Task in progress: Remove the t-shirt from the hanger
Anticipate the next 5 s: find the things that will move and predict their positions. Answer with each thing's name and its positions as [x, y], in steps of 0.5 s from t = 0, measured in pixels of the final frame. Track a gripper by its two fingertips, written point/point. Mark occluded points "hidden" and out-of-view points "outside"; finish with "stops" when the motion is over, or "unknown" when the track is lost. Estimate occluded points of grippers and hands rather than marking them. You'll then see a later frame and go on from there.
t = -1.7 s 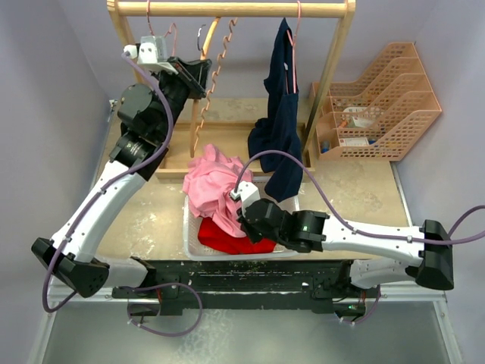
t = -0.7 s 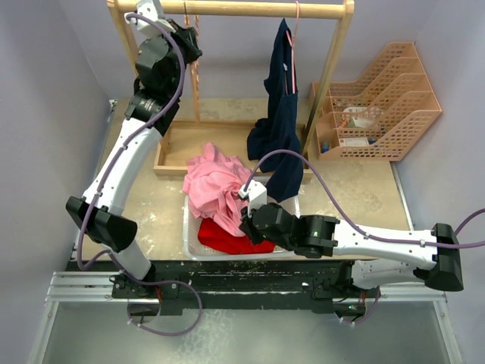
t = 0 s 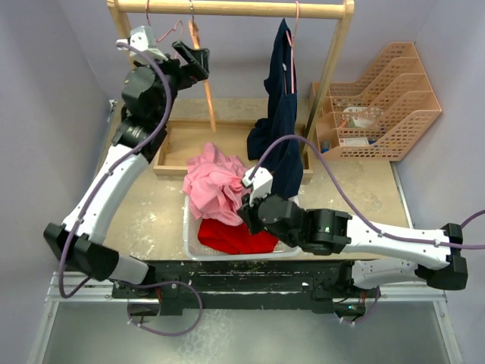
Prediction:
wooden hanger: [202, 71] [204, 69] [201, 70] [194, 69] [195, 68] [191, 65] [193, 66] [197, 67] [195, 68] [194, 68] [189, 66]
pink t-shirt: [217, 185] [239, 172] [275, 156] [277, 155] [240, 190] [224, 209] [238, 222] [245, 225] stops
robot's left gripper: [179, 58]/[206, 50] [174, 59]/[198, 63] [161, 77]/[186, 89] [157, 82]/[184, 94] [159, 93]/[186, 103] [160, 97]/[187, 107] [183, 104]/[207, 115] [196, 89]/[218, 103] [244, 66]/[266, 83] [267, 50]/[293, 64] [283, 66]/[310, 80]
robot's right gripper: [238, 210]/[238, 210] [255, 148]/[255, 148] [295, 56]/[295, 56] [302, 48]/[302, 48] [210, 102]/[210, 102] [217, 151]/[217, 151] [263, 185]/[263, 185] [243, 228]/[243, 228] [228, 228]/[246, 214] [226, 230]/[243, 215] [223, 241]/[238, 225]

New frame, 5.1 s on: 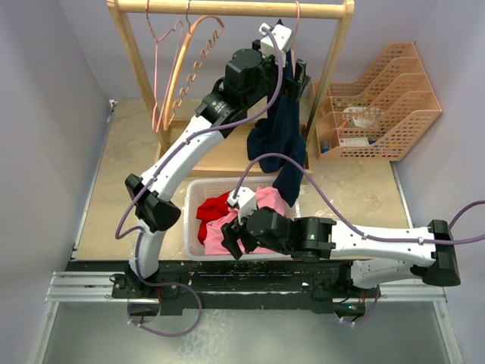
navy t-shirt: [280, 124] [279, 124] [286, 107] [266, 96] [248, 108] [238, 128] [231, 148] [229, 158] [230, 158] [230, 157] [233, 155]
pink wire hanger: [293, 67] [290, 66] [292, 66] [271, 55] [248, 59] [237, 85] [233, 112] [231, 124] [232, 124] stops
robot's left gripper: [282, 65]/[309, 79] [290, 63]/[300, 67] [289, 63]/[289, 63] [267, 45]/[267, 45] [246, 50]/[246, 50] [234, 91]/[234, 91] [228, 107]/[228, 107] [226, 121]/[226, 121] [227, 122]/[227, 122] stops
robot's right gripper: [222, 243]/[238, 226] [222, 250]/[238, 233] [220, 251]/[236, 234] [221, 246]/[237, 230] [233, 223]/[253, 211] [265, 166]/[287, 163] [276, 96]/[296, 97] [250, 102]/[267, 101] [249, 107]/[265, 106] [251, 109]/[264, 109] [261, 104]/[261, 104]

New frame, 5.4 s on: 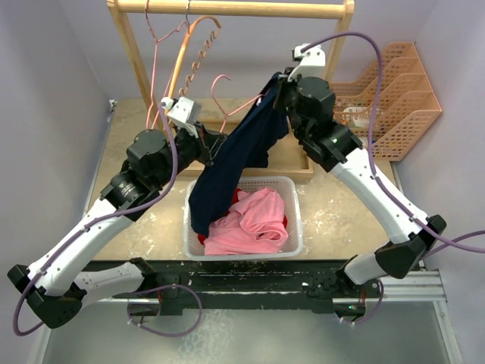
wooden hanger: [190, 66] [197, 67] [198, 67] [195, 67] [198, 67] [199, 67] [199, 67] [196, 67] [196, 67] [195, 69] [200, 69]
navy t-shirt: [236, 154] [245, 153] [239, 175] [238, 186] [238, 187] [238, 187] [238, 187] [240, 186] [267, 173] [304, 157] [279, 156]
pink wire hanger: [236, 127] [237, 113] [244, 96] [248, 70] [245, 54] [246, 54] [247, 56] [247, 67] [244, 64] stops
robot's left gripper: [226, 135]/[226, 135] [220, 143]/[220, 143] [237, 124]/[237, 124] [246, 82]/[246, 82] [249, 60]/[249, 60] [249, 50]/[249, 50] [243, 66]/[258, 68] [222, 69]/[249, 74] [219, 77]/[242, 88] [205, 77]/[227, 94] [203, 84]/[227, 98]
robot's right gripper: [281, 81]/[281, 81] [305, 75]/[305, 75] [269, 118]/[269, 118] [263, 157]/[263, 157] [264, 169]/[264, 169] [256, 179]/[256, 179] [251, 185]/[251, 185] [266, 157]/[266, 157] [295, 111]/[295, 111] [320, 50]/[320, 50] [296, 52]/[296, 52]

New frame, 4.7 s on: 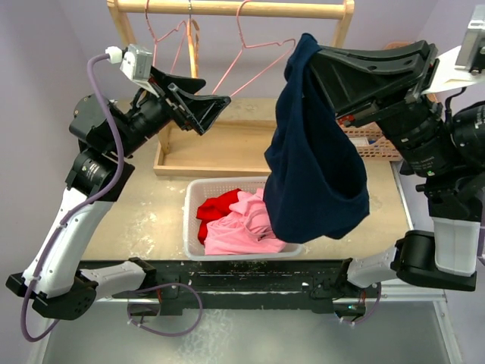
wooden hanger: [195, 69] [203, 68] [204, 69] [205, 69] [206, 69] [204, 70] stops
navy t-shirt: [314, 153] [261, 158] [235, 176] [243, 206] [248, 213] [243, 216] [238, 219] [242, 215] stops
robot's left gripper: [205, 80]/[228, 96] [202, 84]/[226, 98] [191, 84]/[217, 97] [196, 92]/[221, 105] [201, 113]/[223, 129] [199, 145]/[219, 162] [188, 168]/[210, 178] [172, 180]/[197, 181] [164, 178]/[191, 177] [146, 175]/[174, 171] [130, 181]/[156, 173]
robot's right gripper: [312, 44]/[312, 44] [269, 55]/[269, 55] [194, 78]/[194, 78] [236, 143]/[236, 143] [265, 181]/[265, 181] [246, 219]/[246, 219] [235, 229]/[235, 229] [227, 218]/[251, 207] [303, 165]/[330, 169] [350, 156]/[371, 171] [355, 152]/[377, 167]

